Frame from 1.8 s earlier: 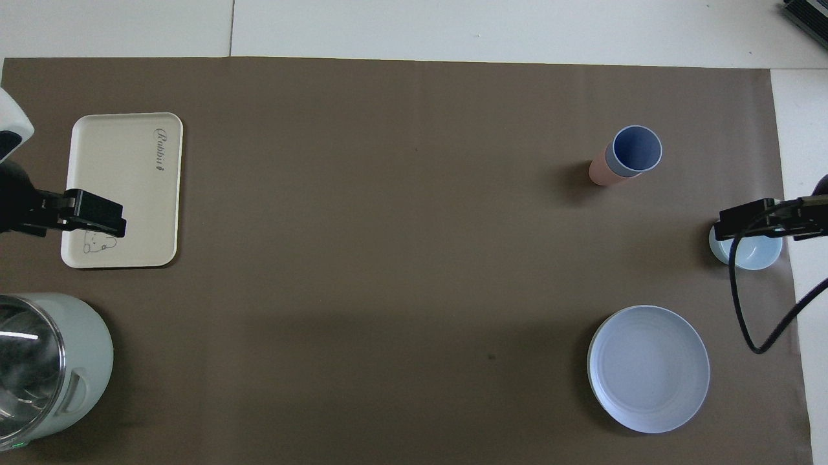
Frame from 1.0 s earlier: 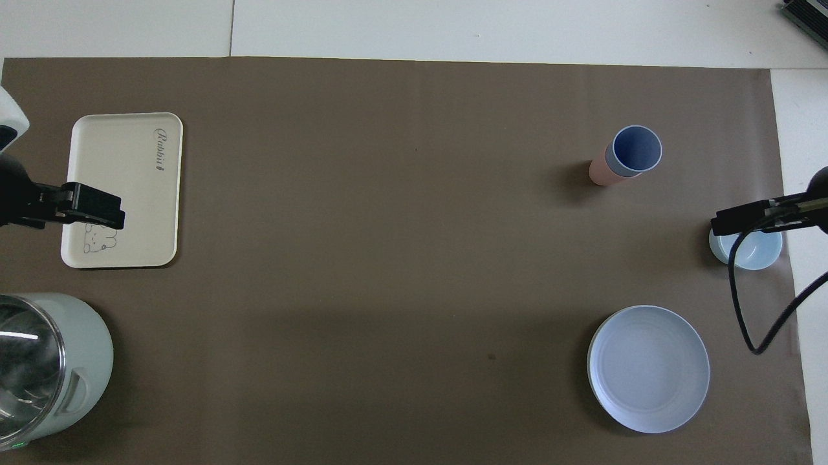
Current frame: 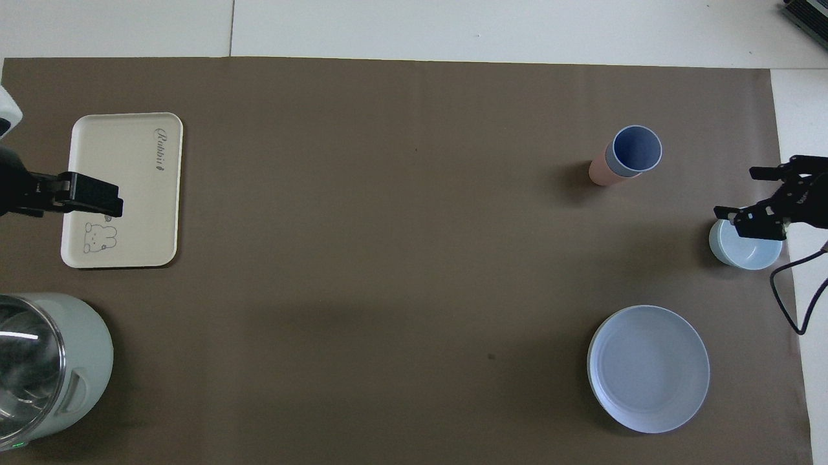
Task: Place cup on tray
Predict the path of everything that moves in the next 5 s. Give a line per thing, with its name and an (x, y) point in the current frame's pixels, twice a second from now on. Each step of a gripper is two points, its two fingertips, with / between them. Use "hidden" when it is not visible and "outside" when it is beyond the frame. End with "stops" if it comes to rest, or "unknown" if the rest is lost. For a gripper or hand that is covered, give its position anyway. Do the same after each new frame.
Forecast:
blue cup: (625, 155) (625, 155) (625, 155) (624, 152) (622, 151) (620, 152) (620, 141) (619, 125) (603, 112) (534, 124) (482, 150)
pink cup: (617, 161) (617, 161) (617, 161) (615, 160) (613, 159) (611, 159) (610, 150) (610, 138) (600, 129) (537, 138) (494, 164)
robot's left gripper: (114, 207)/(39, 208) (115, 206)/(40, 207) (115, 206)/(40, 206) (115, 206)/(40, 207) (115, 206)/(41, 207) (117, 204)/(43, 205) (117, 203)/(43, 204) (117, 204)/(43, 205) (145, 190)/(80, 194) (217, 131)/(173, 153) (320, 46)/(286, 88)
robot's right gripper: (751, 172)/(717, 209) (696, 161)/(669, 192) (664, 158)/(638, 186) (645, 151)/(619, 179) (634, 148)/(607, 176) (621, 146)/(593, 173) (621, 142)/(596, 164) (613, 119)/(583, 141) (613, 114)/(580, 140) (557, 131)/(519, 158) (514, 155)/(475, 185)

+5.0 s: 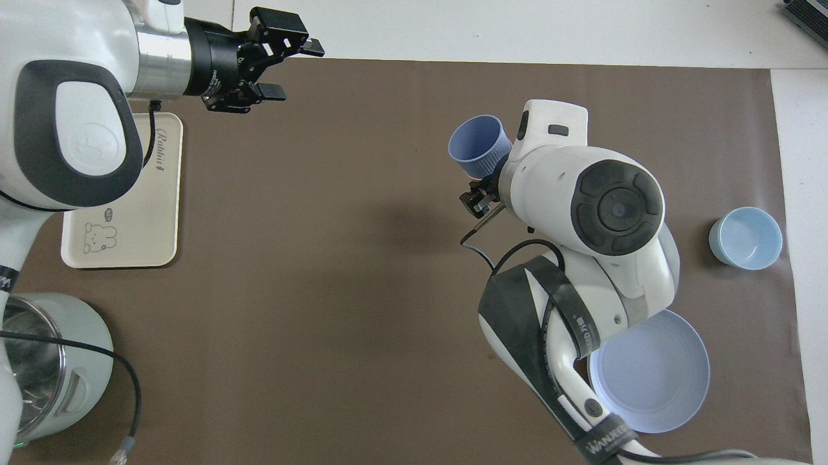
blue cup: (484, 149) (449, 171) (444, 176) (444, 177) (447, 178) (448, 178) (419, 160) (287, 113) (122, 104) (62, 129) (77, 153)
pink cup: (495, 163) (468, 181) (466, 185) (467, 186) (467, 186) (467, 186) (467, 185) (474, 182) (532, 141) (610, 110) (637, 120)
robot's left gripper: (317, 46)/(282, 89) (392, 60)/(354, 99) (413, 128)/(369, 155) (417, 180)/(376, 196) (430, 202)/(400, 213) (421, 194)/(415, 196) (410, 177)/(406, 179) (251, 106)/(248, 108) (59, 96)/(55, 97) (19, 129)/(15, 129) (45, 153)/(41, 154)
robot's right gripper: (516, 154)/(477, 184) (486, 173)/(450, 206) (481, 182)/(445, 216) (481, 183)/(445, 216) (480, 186)/(445, 220) (481, 186)/(446, 220) (481, 182)/(446, 216) (484, 179)/(448, 212) (553, 127)/(512, 158) (639, 89)/(603, 114) (648, 109)/(617, 130)

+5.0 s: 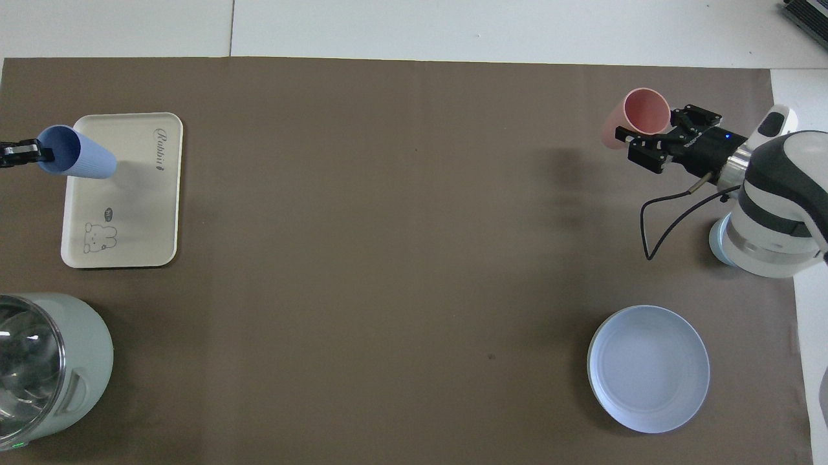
pink cup: (637, 119) (635, 146) (627, 160) stops
robot's left gripper: (44, 152)/(41, 153) (54, 155)/(36, 159) (70, 125)/(22, 132) (141, 132)/(83, 131) (102, 179)/(28, 176) (106, 208)/(31, 205) (117, 207)/(47, 206) (117, 207)/(47, 207) (111, 204)/(40, 203) (103, 201)/(30, 201) (95, 201)/(21, 202)
robot's right gripper: (649, 109)/(618, 130) (646, 134)/(616, 156) (637, 150)/(608, 173) (641, 150)/(607, 176) (656, 134)/(616, 161) (647, 124)/(605, 152) (654, 107)/(611, 138) (692, 155)/(642, 172) (764, 227)/(698, 219) (800, 237)/(728, 228) (801, 234)/(728, 230)

